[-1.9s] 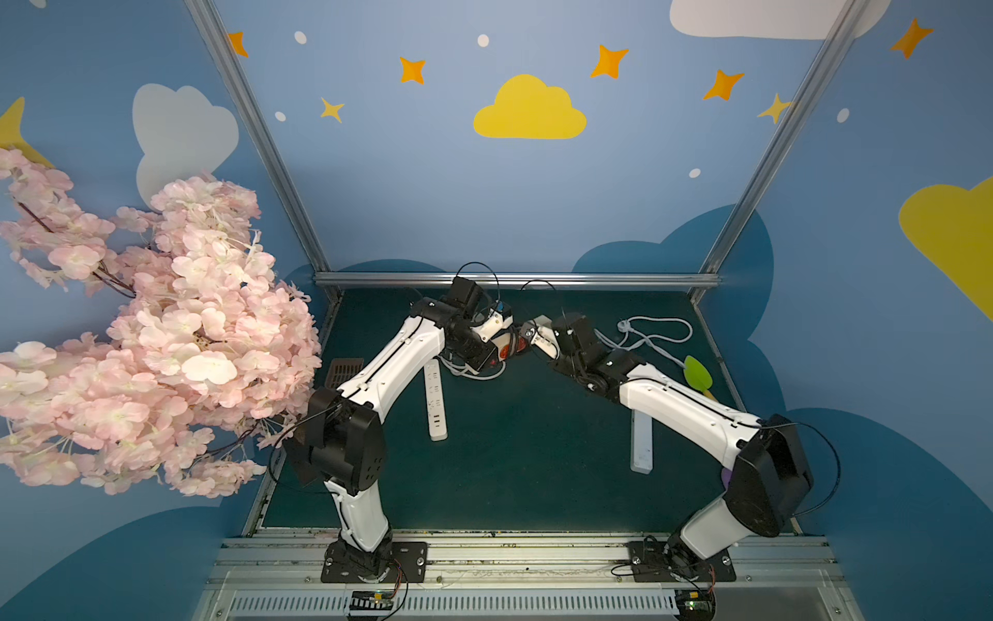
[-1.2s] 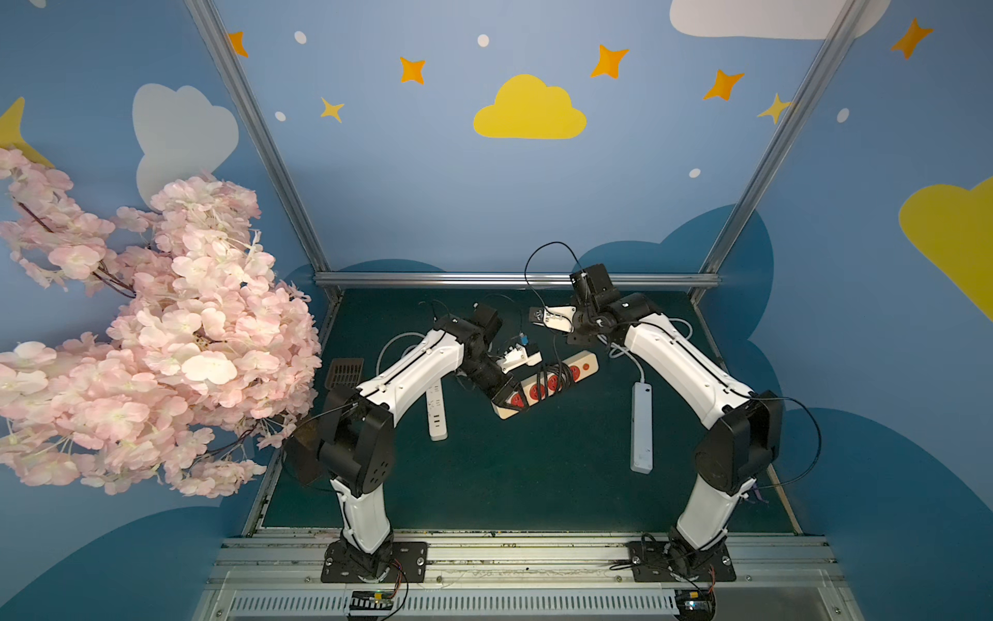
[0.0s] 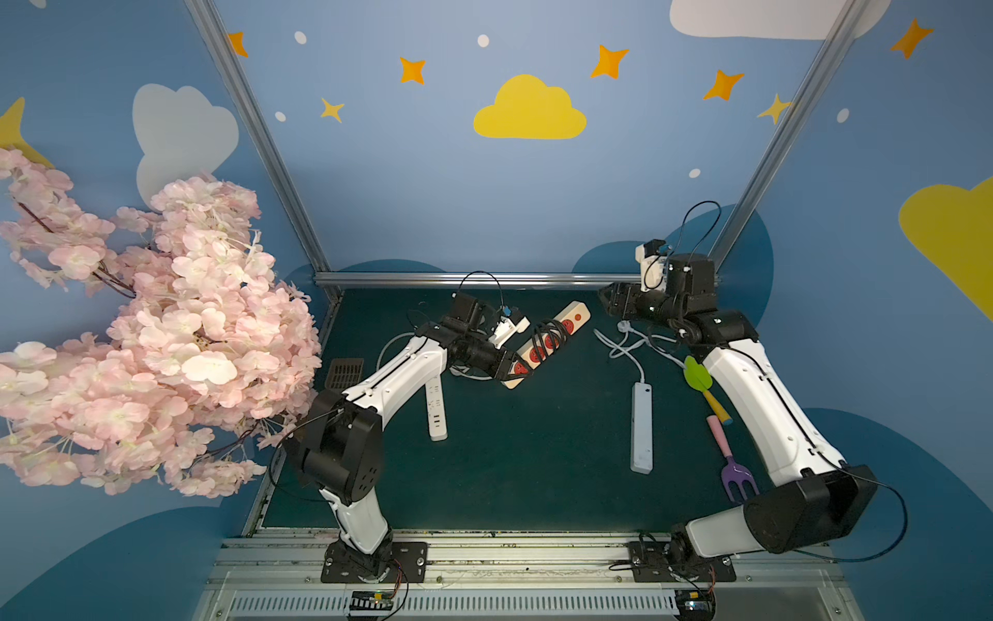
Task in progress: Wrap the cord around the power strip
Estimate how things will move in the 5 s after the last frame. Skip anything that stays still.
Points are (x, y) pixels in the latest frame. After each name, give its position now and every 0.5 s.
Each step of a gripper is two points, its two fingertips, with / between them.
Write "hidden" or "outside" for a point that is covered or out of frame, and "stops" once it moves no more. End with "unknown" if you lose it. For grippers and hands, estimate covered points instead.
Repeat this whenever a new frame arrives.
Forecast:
beige power strip with red sockets and black cord: (546, 345) (559, 349) (560, 351) (561, 350) (564, 341) (560, 348) (555, 355) (552, 363) (551, 374) (573, 386) (593, 393)
pale blue power strip: (641, 427) (641, 427) (641, 427) (641, 427) (641, 427) (641, 427) (641, 427) (640, 426) (637, 424) (631, 397) (633, 372)
left gripper: (514, 357)/(524, 373) (531, 362)/(541, 377) (536, 368)/(547, 382) (537, 363)/(549, 377) (541, 353)/(554, 365) (540, 361)/(555, 371) (539, 369)/(555, 376) (539, 380)/(557, 384) (541, 396)/(561, 398) (564, 406)/(583, 412) (582, 411)/(596, 421)
right gripper: (597, 290)/(600, 297) (594, 310)/(599, 332) (572, 319)/(588, 340) (582, 327)/(596, 348) (609, 334)/(619, 356) (623, 343)/(634, 364) (637, 352)/(649, 372) (642, 365)/(656, 382) (632, 384)/(651, 394) (632, 362)/(650, 372) (638, 338)/(655, 350)

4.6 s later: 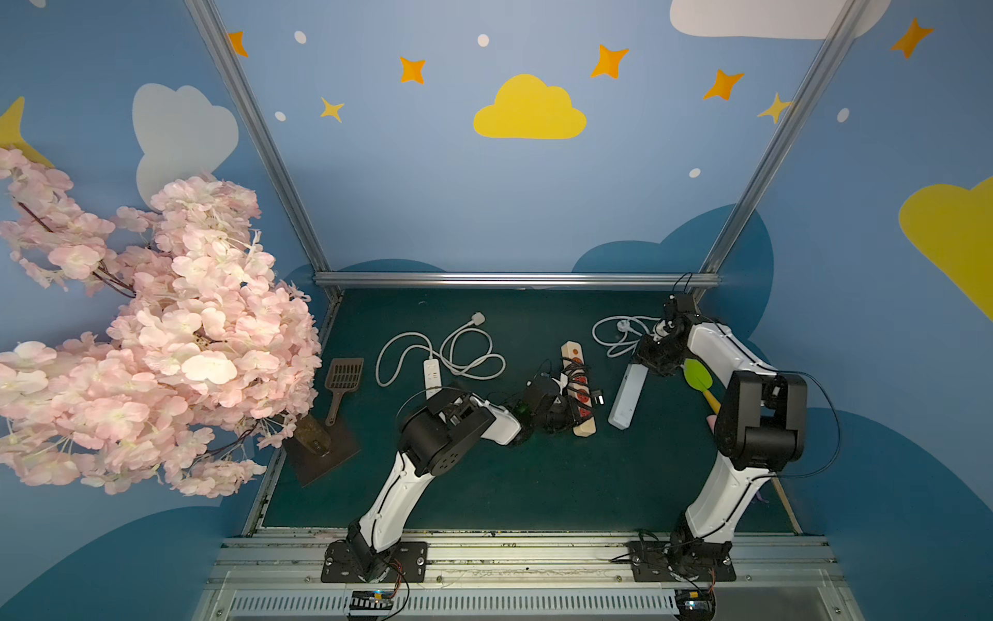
beige power strip with red sockets and black cord: (579, 388) (597, 395) (615, 401) (625, 405) stops
pale blue power strip: (630, 390) (634, 368) (638, 347) (626, 333) (590, 331) (553, 328) (530, 321) (530, 307) (515, 241) (522, 235) (525, 240)
pale blue cord with plug: (628, 334) (636, 322) (644, 311) (642, 307) (625, 314) (609, 320) (600, 321) (599, 316) (568, 298) (562, 290) (560, 287)
left gripper: (569, 408)/(588, 415) (586, 411)/(598, 422) (602, 414)/(608, 430) (599, 405)/(604, 424) (569, 379)/(577, 397) (539, 352)/(551, 371) (518, 343)/(531, 360) (513, 334)/(526, 349) (501, 283)/(517, 293) stops
right gripper: (633, 356)/(650, 366) (640, 334)/(656, 346) (646, 313)/(662, 326) (634, 299)/(650, 313) (594, 299)/(611, 312) (554, 298)/(571, 311) (530, 291)/(548, 301) (530, 279)/(547, 291) (574, 276)/(581, 291) (564, 278)/(570, 293) (542, 287)/(549, 301)

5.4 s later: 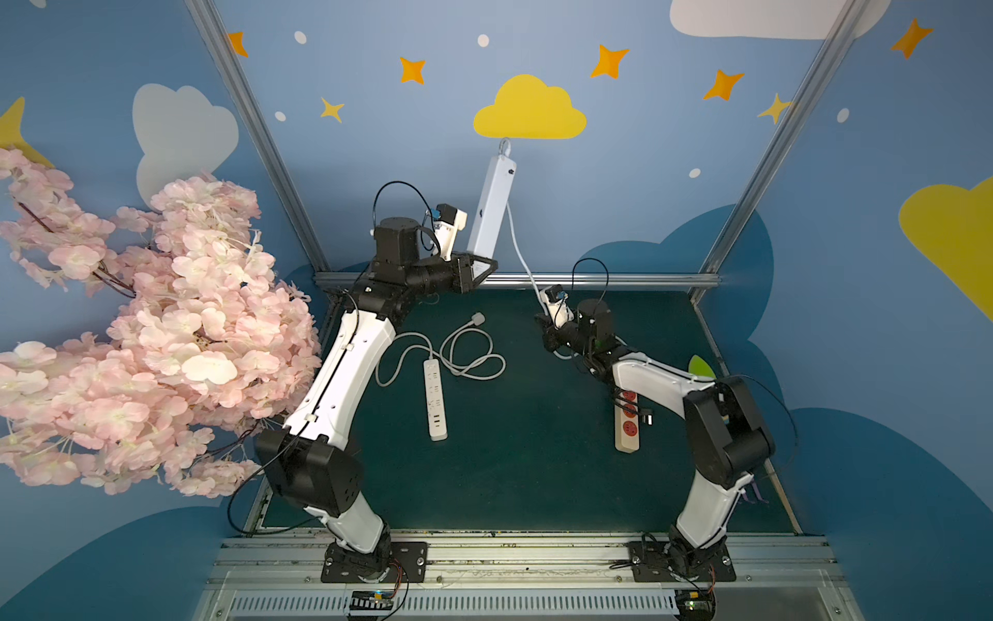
pale blue power strip: (490, 217) (498, 267) (537, 363) (544, 332) (544, 297) (510, 256) (472, 281) (523, 344) (549, 347) (549, 317) (511, 290)
pale blue cord with plug: (541, 293) (523, 314) (574, 328) (582, 316) (580, 304) (540, 294) (525, 310) (564, 325) (585, 325) (582, 318) (557, 313)
left gripper: (478, 258)/(496, 265) (470, 292)/(484, 301) (496, 368)/(504, 387) (503, 348)/(515, 366) (506, 324)/(520, 340) (482, 292)/(498, 302) (445, 302)/(457, 312) (485, 352)/(494, 369) (504, 359)/(515, 379) (507, 339)/(522, 357) (477, 314)/(493, 329)
right gripper: (538, 318)/(543, 324) (541, 360)/(546, 365) (577, 304)/(582, 309) (579, 304)/(584, 309) (575, 309)/(579, 314) (553, 335)/(557, 339) (557, 350)/(561, 354) (571, 312)/(576, 316) (571, 289)/(576, 294) (562, 293)/(567, 298) (553, 315)/(557, 319)

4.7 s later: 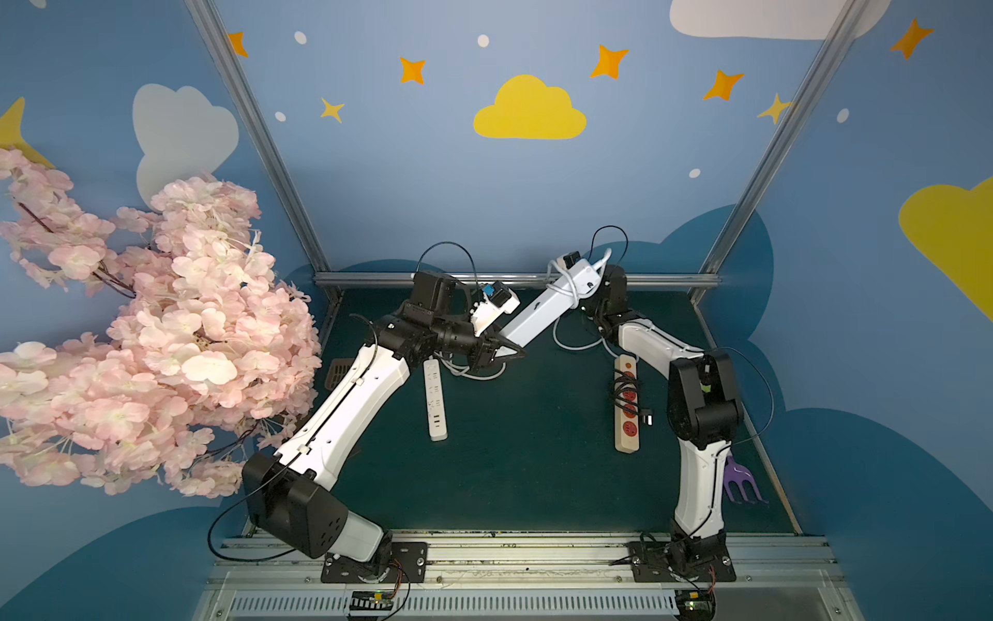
pale blue power strip: (548, 307) (486, 278) (459, 279) (505, 331) (543, 360) (538, 326) (512, 290) (486, 253) (464, 268) (465, 286) (499, 311)
pale blue cord with plug: (579, 312) (542, 313) (514, 317) (540, 331) (571, 340) (576, 326) (557, 307) (538, 287) (510, 305) (505, 318) (533, 325)
left gripper: (507, 331)/(523, 349) (457, 304)/(472, 315) (437, 300)/(451, 309) (476, 339)/(485, 353) (501, 362)/(509, 380) (495, 340)/(507, 359) (478, 312)/(493, 326) (461, 284)/(478, 293) (442, 290)/(457, 298) (441, 301)/(454, 311) (466, 321)/(478, 335)
right gripper: (565, 295)/(569, 300) (544, 328)/(549, 333) (538, 353)/(543, 358) (552, 330)/(556, 335) (562, 297)/(566, 301) (559, 290)/(563, 295) (552, 304)/(557, 309) (546, 318)/(551, 323) (544, 347)/(549, 352) (545, 353)/(549, 358) (549, 323)/(553, 328)

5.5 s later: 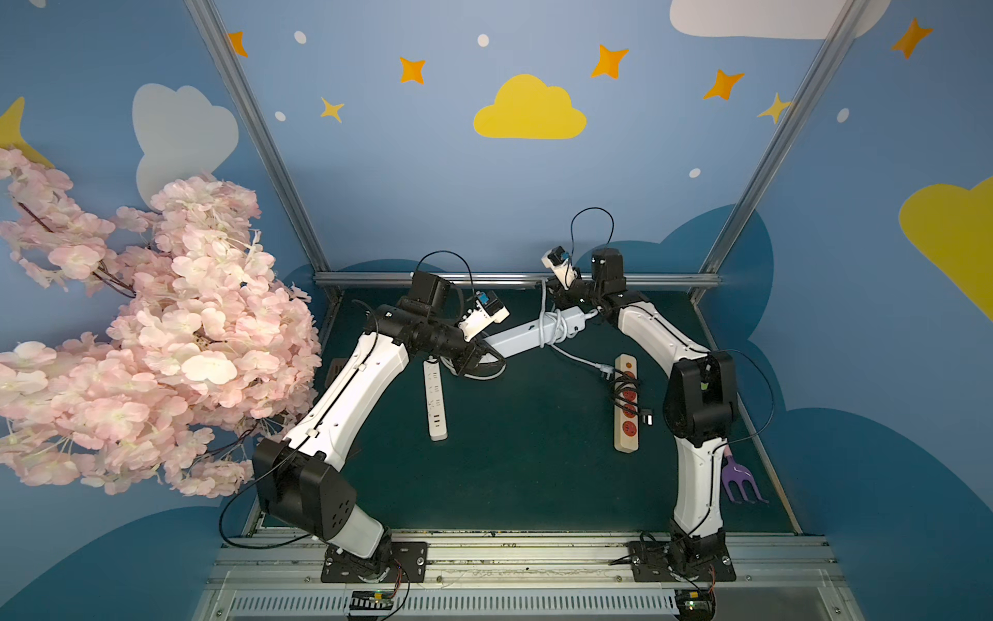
pale blue power strip: (532, 335) (536, 326) (534, 313) (540, 299) (527, 287) (508, 274) (502, 269) (500, 266) (504, 273) (511, 283) (517, 293)
pale blue cord with plug: (562, 332) (567, 331) (565, 320) (572, 310) (556, 307) (534, 305) (527, 306) (524, 308) (526, 315) (531, 322) (535, 329)
left gripper: (490, 340)/(503, 359) (498, 324)/(513, 342) (500, 314)/(516, 329) (505, 305)/(523, 319) (494, 297)/(513, 310) (479, 290)/(498, 301) (474, 289)/(492, 300) (471, 290)/(488, 300) (475, 298)/(492, 307) (482, 307)/(499, 316) (489, 317)/(506, 324)
right gripper: (552, 293)/(557, 298) (542, 295)/(547, 299) (551, 300)/(556, 305) (556, 307)/(561, 312) (538, 322)/(544, 329) (515, 338)/(521, 347) (521, 347)/(528, 358) (534, 354)/(542, 366) (537, 331)/(546, 347) (538, 301)/(549, 320) (538, 270)/(551, 293)

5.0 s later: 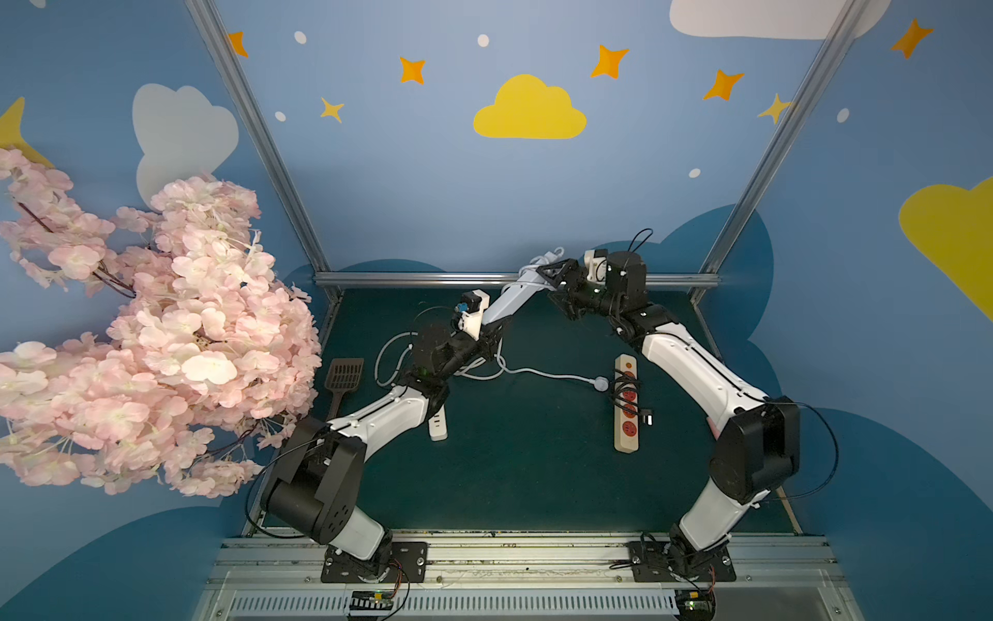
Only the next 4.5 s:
pale blue power strip: (517, 293) (521, 300) (524, 311) (527, 321) (529, 312) (532, 298) (537, 281) (542, 283) (507, 276) (497, 293)
pale blue cord with plug: (535, 329) (537, 332) (541, 333) (541, 338) (540, 333) (539, 327) (543, 306) (547, 289) (524, 284) (517, 295)
left gripper: (489, 317)/(506, 324) (494, 322)/(511, 330) (500, 329)/(517, 337) (509, 329)/(523, 342) (509, 323)/(524, 336) (508, 315)/(523, 328) (514, 299)/(530, 311) (519, 299)/(536, 311) (487, 291)/(504, 302) (477, 306)/(490, 315)
right gripper: (538, 270)/(551, 293) (533, 274)/(549, 295) (533, 283)/(549, 301) (535, 293)/(550, 309) (545, 288)/(556, 304) (556, 280)/(562, 297) (531, 334)/(537, 351) (522, 339)/(527, 347) (529, 333)/(534, 338) (535, 333)/(540, 337)

